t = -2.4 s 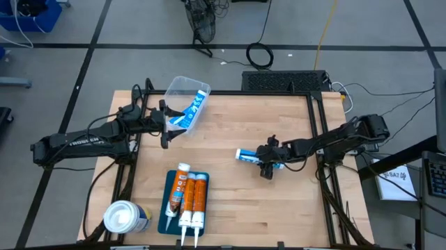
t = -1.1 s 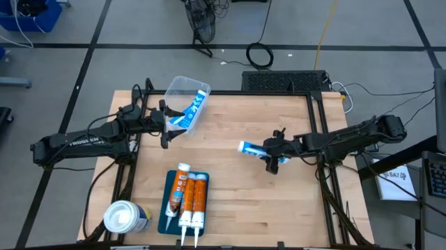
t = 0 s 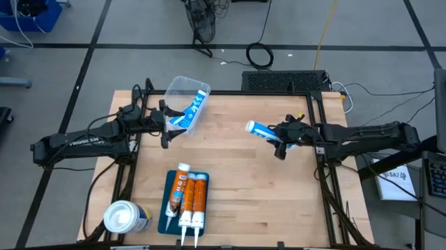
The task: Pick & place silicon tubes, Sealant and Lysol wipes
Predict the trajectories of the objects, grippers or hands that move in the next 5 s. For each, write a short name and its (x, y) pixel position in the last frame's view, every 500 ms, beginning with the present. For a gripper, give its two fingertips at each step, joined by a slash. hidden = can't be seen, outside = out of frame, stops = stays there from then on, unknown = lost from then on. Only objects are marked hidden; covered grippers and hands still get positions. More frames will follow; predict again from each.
blue silicone tube with white cap: (270, 135) (269, 130) (267, 128) (265, 127) (263, 127) (258, 126) (251, 127) (239, 129) (228, 129) stops
robot's left gripper: (186, 114)/(188, 129) (186, 114)/(188, 129) (186, 115)/(188, 129) (186, 115)/(188, 129) (186, 114)/(188, 129) (185, 111)/(188, 126) (189, 108)/(192, 121) (206, 110)/(208, 124) (219, 118)/(220, 133) (231, 123)/(230, 139) (233, 125)/(233, 137)
robot's right gripper: (267, 139)/(270, 130) (266, 134)/(270, 125) (262, 132)/(265, 124) (258, 131)/(261, 122) (258, 130)/(261, 121) (252, 130)/(255, 121) (247, 132)/(249, 122) (235, 134)/(236, 124) (224, 134)/(225, 125) stops

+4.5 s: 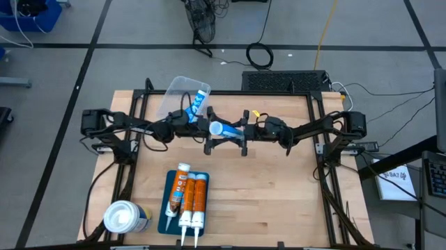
blue silicone tube with white cap: (226, 131) (226, 131) (218, 126) (178, 105) (175, 106) (177, 109) (179, 110) (182, 105) stops
robot's left gripper: (231, 123)/(230, 139) (233, 125)/(233, 137) (230, 121)/(231, 132) (190, 88)/(197, 97) (178, 89)/(186, 95) (180, 99)/(188, 105) (176, 100)/(188, 109) (173, 91)/(186, 100) (171, 89)/(185, 100) (170, 100)/(179, 114) (163, 108)/(170, 124)
robot's right gripper: (223, 136)/(224, 126) (223, 136)/(224, 126) (223, 136)/(224, 125) (223, 137)/(224, 126) (223, 136)/(224, 125) (223, 136)/(224, 126) (223, 136)/(224, 126) (224, 136)/(225, 126) (224, 137)/(225, 127) (225, 133)/(226, 124) (241, 130)/(243, 120)

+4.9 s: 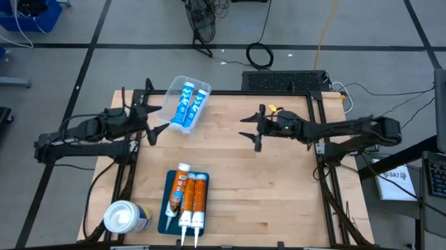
robot's left gripper: (164, 107)/(172, 123) (158, 113)/(166, 127) (163, 117)/(169, 132) (164, 120)/(169, 135) (166, 123)/(170, 138) (170, 123)/(174, 138) (173, 125)/(177, 140) stops
robot's right gripper: (237, 131)/(238, 121) (262, 127)/(265, 117) (272, 132)/(275, 123) (276, 135)/(278, 126) (276, 146)/(277, 137) stops

